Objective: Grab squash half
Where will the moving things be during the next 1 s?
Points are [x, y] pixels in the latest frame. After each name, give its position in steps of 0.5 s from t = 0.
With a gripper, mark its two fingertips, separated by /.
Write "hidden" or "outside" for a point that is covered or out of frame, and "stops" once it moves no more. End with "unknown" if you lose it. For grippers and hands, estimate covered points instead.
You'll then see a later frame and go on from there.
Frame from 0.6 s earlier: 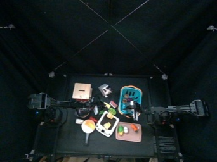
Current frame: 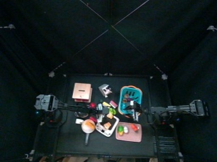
left gripper: [109, 112]/[109, 110] [111, 119]/[111, 108] [111, 118]/[111, 108]

